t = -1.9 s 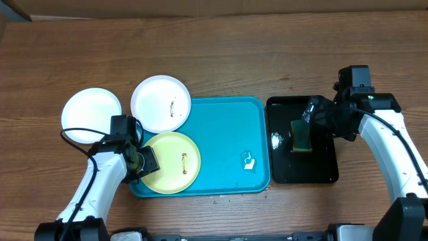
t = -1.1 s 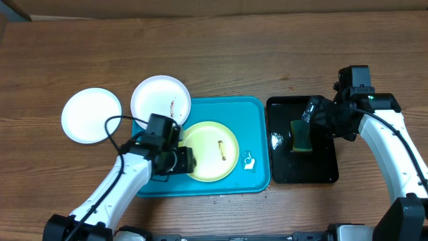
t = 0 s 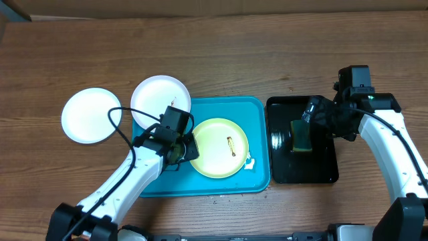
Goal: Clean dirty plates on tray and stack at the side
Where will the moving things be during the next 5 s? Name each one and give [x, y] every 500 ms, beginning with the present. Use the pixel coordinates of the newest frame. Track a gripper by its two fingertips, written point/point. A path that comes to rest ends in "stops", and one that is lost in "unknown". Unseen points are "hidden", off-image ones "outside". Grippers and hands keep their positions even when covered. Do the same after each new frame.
robot's left gripper: [183, 151]/[193, 148] [184, 152]/[209, 148] [181, 160]/[190, 157] [184, 155]/[192, 152] [182, 153]/[189, 151] [185, 153]/[191, 152] [190, 156]/[193, 155] stops
robot's right gripper: [305, 116]/[335, 128] [305, 116]/[335, 128] [305, 116]/[335, 128] [305, 116]/[335, 128] [305, 116]/[335, 128] [305, 116]/[335, 128] [305, 116]/[335, 128] [305, 116]/[335, 128] [304, 120]/[334, 131] [294, 141]/[318, 144] [305, 147]/[306, 147]

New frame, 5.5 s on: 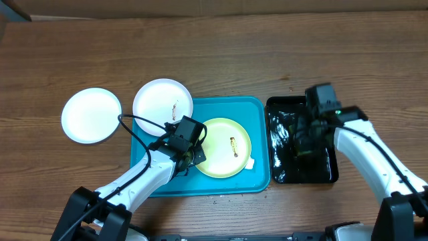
robot's right gripper: [299, 133]/[316, 135] [301, 133]/[305, 133] [292, 129]/[309, 132] [304, 139]/[305, 140] [292, 137]/[302, 139] [304, 143]/[304, 143] [290, 146]/[305, 149] [299, 138]/[317, 141] [295, 145]/[305, 146] [299, 145]/[299, 145] [302, 137]/[303, 137]

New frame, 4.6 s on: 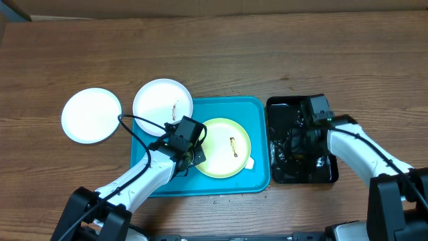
green and yellow sponge: [300, 145] [301, 135] [300, 133] [299, 132] [300, 134] [284, 132] [249, 131] [236, 136] [236, 138] [237, 139] [237, 141]
robot's right gripper: [300, 148]/[300, 148] [302, 135]/[302, 135] [301, 135]/[302, 135] [300, 132]/[301, 132] [297, 133]/[297, 133] [289, 136]/[289, 136] [248, 141]/[248, 141] [242, 145]/[243, 144] [238, 142]/[248, 138] [244, 141]/[245, 141] [242, 142]/[242, 142]

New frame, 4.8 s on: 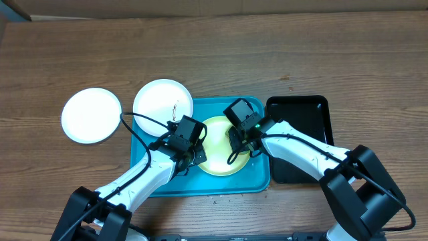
yellow plate: [222, 146] [222, 146] [222, 147] [222, 147] [222, 147] [222, 145] [221, 143] [214, 138] [212, 121] [219, 111] [218, 108]
green and yellow sponge: [237, 140] [235, 143] [231, 141] [225, 131] [249, 127] [278, 129] [299, 132] [302, 143] [299, 146] stops
robot's left gripper: [192, 154]/[194, 153] [192, 154]/[193, 153] [192, 154]/[193, 153] [192, 154]/[193, 153] [192, 154]/[193, 153] [193, 153]/[193, 152] [192, 146]/[192, 146] [182, 133]/[183, 133] [186, 117]/[186, 117] [198, 110]/[198, 110] [195, 109]/[195, 109]
robot's right gripper: [243, 140]/[243, 140] [240, 145]/[240, 145] [232, 150]/[232, 150] [225, 132]/[225, 132] [246, 130]/[247, 130] [277, 127]/[277, 127] [306, 129]/[306, 129] [308, 139]/[308, 139] [284, 142]/[314, 147] stops

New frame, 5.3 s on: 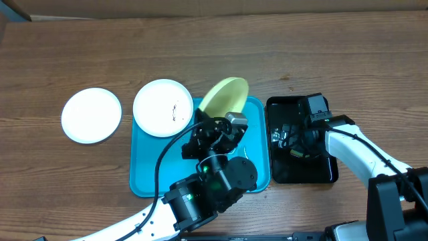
yellow plate: [221, 106] [171, 106] [120, 105] [97, 108] [94, 112] [92, 115] stops
stained white plate: [163, 108] [163, 108] [163, 108] [163, 108] [163, 108] [163, 108] [163, 108] [163, 108] [167, 109] [183, 113] [216, 131]
robot's left gripper: [197, 109]/[198, 109] [184, 102]/[184, 102] [95, 119]/[95, 119] [75, 132]/[75, 132] [77, 137]/[88, 111] [129, 123]/[140, 111] [123, 91]/[148, 84] [131, 111]/[146, 106] [136, 112]/[144, 110] [153, 117]/[161, 116] [187, 132]/[195, 133]

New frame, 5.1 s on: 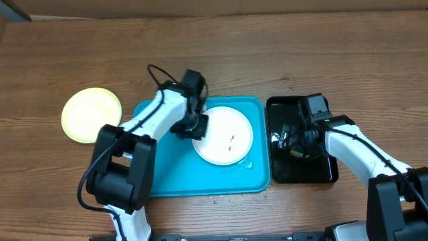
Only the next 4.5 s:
robot's left gripper: [192, 136]/[200, 137] [198, 117]/[207, 118] [196, 130]/[202, 131] [202, 140]/[202, 140] [196, 133]/[199, 132] [195, 137]/[195, 137] [195, 139]/[196, 139] [201, 143]/[202, 143] stops
robot's right gripper: [284, 142]/[314, 147] [284, 142]/[314, 147] [284, 142]/[314, 147] [284, 142]/[314, 147] [284, 142]/[314, 147] [284, 142]/[314, 147] [283, 139]/[313, 144] [284, 146]/[315, 149] [291, 146]/[313, 149] [298, 156]/[313, 157]

